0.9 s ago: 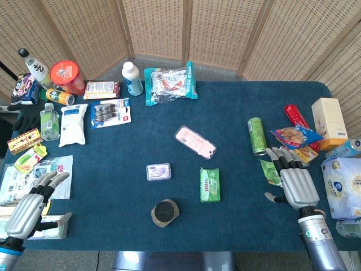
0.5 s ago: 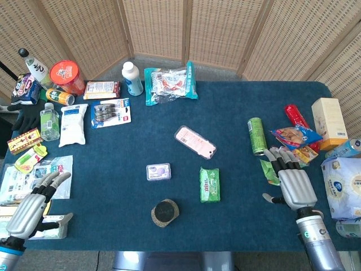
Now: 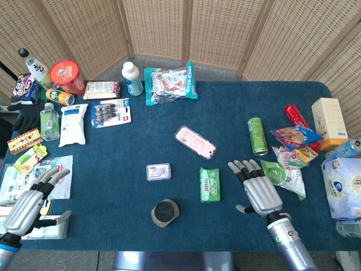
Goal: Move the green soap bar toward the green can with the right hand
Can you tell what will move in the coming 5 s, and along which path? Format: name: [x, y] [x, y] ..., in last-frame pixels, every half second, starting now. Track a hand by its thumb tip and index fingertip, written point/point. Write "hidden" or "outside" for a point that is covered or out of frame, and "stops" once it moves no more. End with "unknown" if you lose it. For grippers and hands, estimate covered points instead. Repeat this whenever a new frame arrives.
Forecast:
green soap bar: [210, 185] [210, 185] [210, 185] [210, 185] [213, 176] [214, 174] hidden [217, 171] [222, 167] stops
left robot hand: [70, 212]/[69, 171] [65, 213]/[63, 171] [60, 214]/[58, 171] [58, 215]/[53, 171] [59, 215]/[54, 172] [61, 215]/[56, 171] [55, 219]/[50, 175] [55, 220]/[50, 176] [58, 220]/[53, 176] [53, 221]/[48, 177] [51, 222]/[45, 178]
right robot hand: [237, 206]/[229, 163] [215, 210]/[205, 168] [200, 212]/[188, 172] [204, 208]/[192, 171] [214, 191]/[204, 154] [220, 183]/[210, 145] [205, 185]/[193, 147] [213, 182]/[203, 146] [225, 181]/[217, 144] [221, 181]/[213, 144] [217, 180]/[210, 148]

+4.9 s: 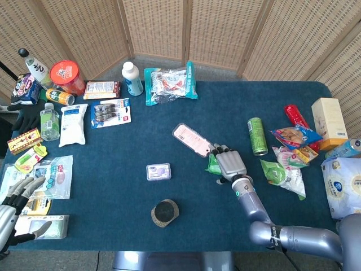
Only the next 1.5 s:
green soap bar: [223, 167] [225, 175] [215, 169] [208, 164]
right robot hand: [217, 181]/[209, 146] [217, 180]/[214, 158] [208, 175]/[205, 150] [200, 172]/[197, 145]

